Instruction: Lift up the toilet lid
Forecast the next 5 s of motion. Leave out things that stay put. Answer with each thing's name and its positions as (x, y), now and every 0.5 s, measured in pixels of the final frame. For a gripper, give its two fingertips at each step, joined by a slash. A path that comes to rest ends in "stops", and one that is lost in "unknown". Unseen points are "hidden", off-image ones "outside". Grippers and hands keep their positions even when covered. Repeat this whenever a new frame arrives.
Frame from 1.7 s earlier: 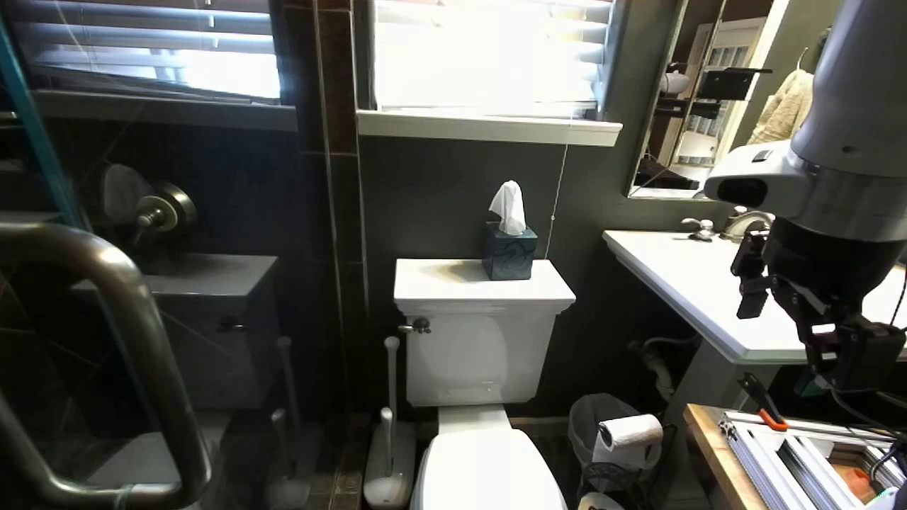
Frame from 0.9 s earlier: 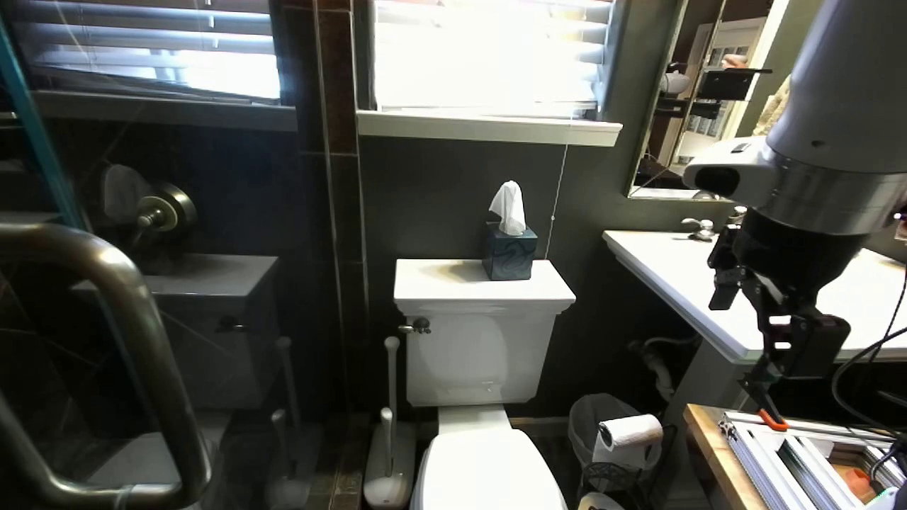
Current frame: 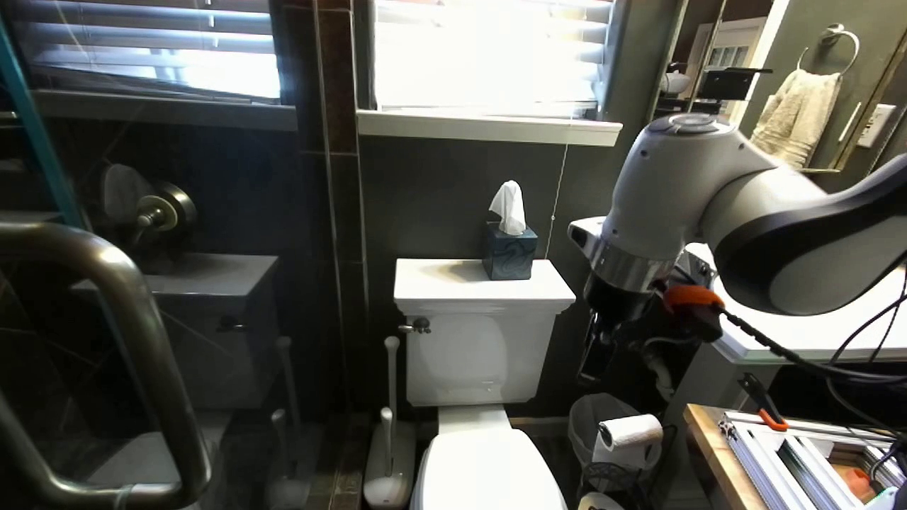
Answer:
gripper: (594, 336)/(585, 378) (560, 410)/(543, 460) (535, 434)/(515, 485) (533, 431)/(512, 481) (522, 494)/outside outside outside outside outside stops

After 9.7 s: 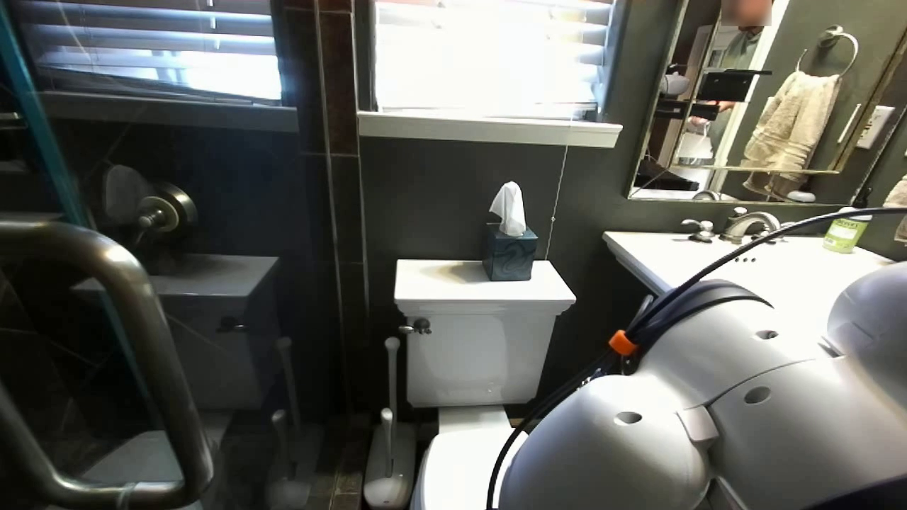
white toilet lid: (490, 496) (490, 496) (490, 496) (490, 496) (492, 494) (494, 490) (495, 484) (497, 478) (497, 474) (497, 462) (497, 438)
gripper: outside outside outside outside outside outside (541, 508)/outside (558, 459)/(548, 498) (561, 475)/outside (564, 456)/(544, 487) (566, 428)/(535, 447)

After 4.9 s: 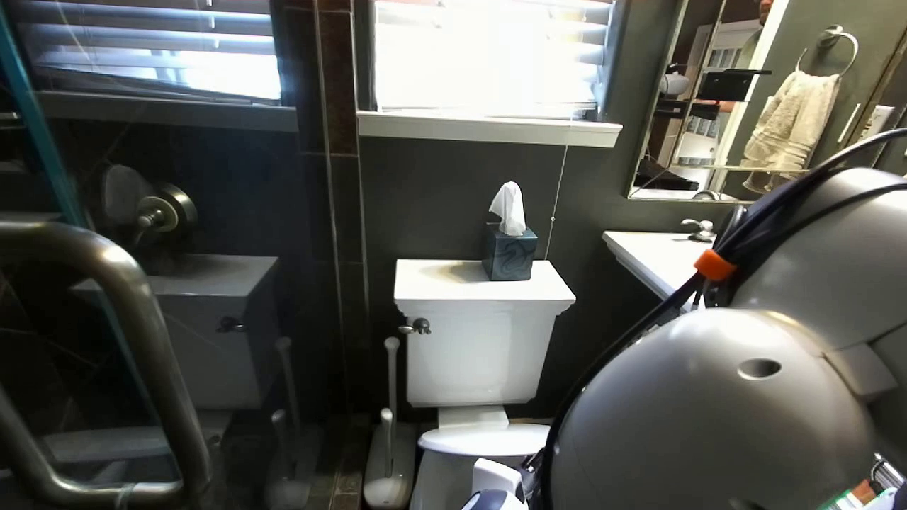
white toilet lid: (497, 441) (496, 422) (495, 412) (493, 407) (492, 401) (490, 394) (486, 378) (482, 364) stops
gripper: (567, 432)/(537, 453) (565, 410)/(531, 423) (567, 398)/(528, 400) (568, 376)/(529, 370) (571, 378)/(532, 371) (563, 371)/(524, 362) (556, 350)/(520, 336) (556, 341)/(523, 325) (526, 349)/(491, 334) (526, 338)/(491, 322) (531, 342)/(497, 313)

